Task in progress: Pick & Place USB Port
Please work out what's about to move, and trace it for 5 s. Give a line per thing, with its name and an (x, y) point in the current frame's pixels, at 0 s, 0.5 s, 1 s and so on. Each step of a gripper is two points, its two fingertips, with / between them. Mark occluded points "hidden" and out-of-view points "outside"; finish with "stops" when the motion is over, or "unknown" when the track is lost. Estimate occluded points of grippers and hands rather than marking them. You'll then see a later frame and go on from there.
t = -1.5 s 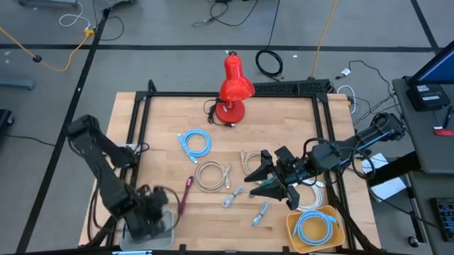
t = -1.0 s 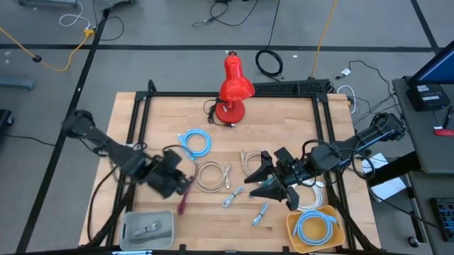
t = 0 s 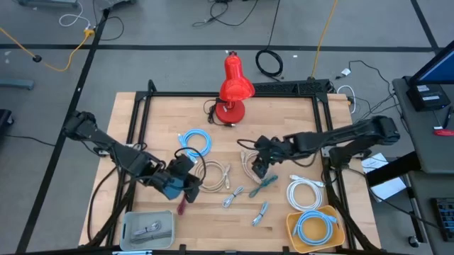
beige coiled cable: (257, 166) (253, 164) (249, 163) (253, 168) (289, 197) (308, 218) (311, 227) stops
robot's left gripper: (201, 180)/(203, 183) (198, 183)/(201, 186) (195, 186)/(198, 190) (196, 182)/(199, 185) (198, 179)/(201, 182) (198, 179)/(201, 183) (196, 180)/(199, 183) (196, 180)/(199, 183) (196, 179)/(199, 182) (203, 171)/(206, 174) (205, 159)/(208, 163)
robot's right gripper: (252, 164)/(257, 158) (246, 173)/(250, 167) (243, 175)/(246, 172) (242, 179)/(242, 178) (293, 214)/(293, 213) (320, 229)/(319, 228) (317, 242)/(317, 241) (321, 249)/(321, 248) outside/(316, 248) (285, 234)/(283, 227) (255, 174)/(254, 165)

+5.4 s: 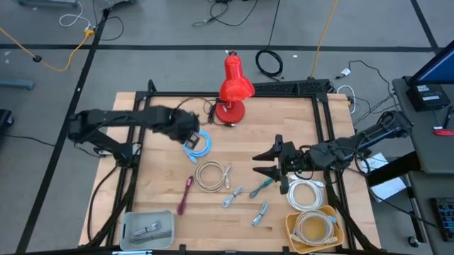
maroon bundled cable: (185, 196) (185, 196) (185, 196) (185, 196) (185, 195) (184, 195) (185, 191) (190, 191) (149, 217) (147, 229) (151, 229)
robot's left gripper: (179, 135)/(183, 138) (184, 145)/(190, 147) (183, 149)/(192, 151) (178, 176)/(187, 179) (178, 192)/(188, 195) (177, 194)/(186, 196) (186, 187)/(187, 188) (189, 192)/(190, 193) (143, 221)/(144, 222) (145, 229)/(146, 230) (142, 224)/(144, 231)
robot's right gripper: (253, 168)/(252, 159) (263, 154)/(263, 145) (263, 152)/(264, 143) (263, 153)/(264, 144) (263, 153)/(264, 143) (263, 153)/(264, 144) (263, 152)/(263, 143) (263, 151)/(263, 142) (262, 150)/(263, 141) stops

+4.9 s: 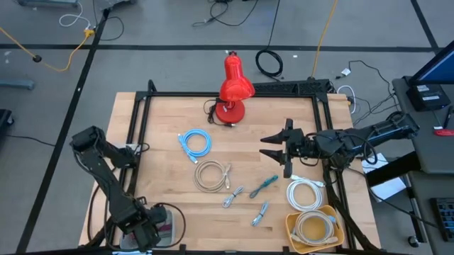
blue coiled cable: (195, 144) (195, 144) (195, 144) (195, 144) (196, 144) (198, 145) (201, 154) (204, 164) (206, 173) (211, 172) (215, 170)
tan coiled cable: (212, 176) (212, 176) (212, 176) (212, 176) (212, 176) (212, 176) (212, 182) (213, 188) (213, 194) stops
robot's left gripper: (144, 224)/(146, 231) (157, 208)/(160, 211) (183, 155)/(186, 156) (181, 157)/(187, 158) (181, 153)/(192, 153) (186, 154)/(196, 153) (190, 150)/(191, 150) (204, 153)/(205, 153) (196, 167)/(197, 168) (201, 167)/(203, 168) (206, 163)/(207, 164)
robot's right gripper: (259, 150)/(260, 141) (259, 150)/(260, 141) (259, 148)/(260, 139) (259, 152)/(259, 143) (259, 152)/(259, 144) (259, 154)/(259, 145) (259, 155)/(260, 147) (238, 170)/(238, 165) (227, 175)/(226, 171) (224, 177)/(224, 173) (223, 175)/(221, 170)

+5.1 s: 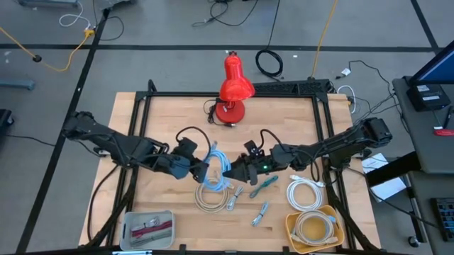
blue coiled cable: (216, 170) (217, 174) (217, 185) (224, 194) (226, 198) (221, 197) (235, 199) (245, 201) (251, 209) (274, 225) (308, 234)
robot's left gripper: (208, 164)/(209, 165) (209, 167)/(210, 168) (198, 166)/(200, 169) (209, 154)/(211, 158) (229, 190)/(228, 194) (227, 186)/(227, 189) (203, 158)/(206, 161) (215, 169)/(214, 173) (227, 183)/(222, 192) stops
robot's right gripper: (222, 173)/(221, 169) (222, 171)/(222, 170) (226, 187)/(226, 186) (242, 199)/(241, 198) (239, 199)/(238, 198) (233, 191)/(233, 190) (249, 196)/(248, 195) (263, 200)/(261, 199) (259, 199)/(258, 198) (285, 234)/(285, 233) (313, 226)/(313, 226)

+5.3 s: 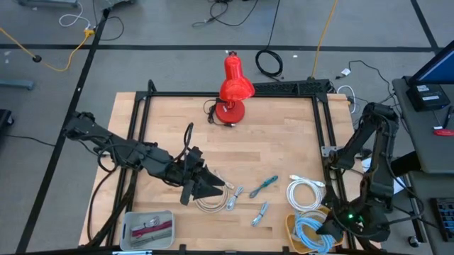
teal bundled cable: (264, 186) (264, 186) (264, 186) (264, 186) (264, 186) (264, 186) (264, 186) (264, 186) (264, 186) (261, 181) (258, 174)
orange bin: (315, 229) (316, 237) (314, 239) (315, 233) stops
robot's left gripper: (225, 185)/(223, 193) (225, 183)/(224, 191) (226, 180)/(225, 188) (227, 177)/(226, 184) (227, 176)/(227, 184) (227, 177)/(226, 186) (229, 168)/(229, 176) (218, 154)/(225, 159) (219, 169)/(228, 174) (226, 173)/(234, 178) (227, 174)/(235, 178)
robot's right gripper: (316, 233)/(317, 232) (318, 241)/(318, 240) (320, 227)/(320, 227) (321, 219)/(324, 216) (310, 224)/(314, 220) (317, 217)/(321, 213) (280, 175)/(284, 172) (276, 163)/(279, 158) (278, 183)/(276, 176) (269, 186)/(267, 179) (268, 183)/(268, 182)

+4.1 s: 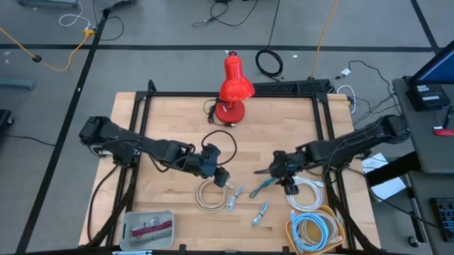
teal bundled cable: (264, 186) (260, 179) (257, 172) (253, 165) (257, 152) (256, 146) (245, 149) (194, 182) (150, 219) (150, 228) (149, 226)
robot's left gripper: (221, 171)/(230, 176) (226, 174)/(233, 179) (228, 173)/(236, 177) (215, 161)/(222, 164) (251, 144)/(253, 148) (254, 140)/(256, 146) (250, 146)/(250, 147) (191, 186)/(191, 186) (143, 217)/(144, 217) (141, 222)/(141, 223) (149, 218)/(148, 224)
robot's right gripper: (275, 184)/(273, 177) (268, 187)/(266, 180) (267, 183)/(267, 182) (258, 169)/(258, 168) (261, 155)/(261, 155) (256, 156)/(256, 156) (260, 159)/(258, 156) (269, 166)/(261, 156) (265, 160)/(259, 152) (262, 153)/(258, 146) (262, 154)/(258, 146)

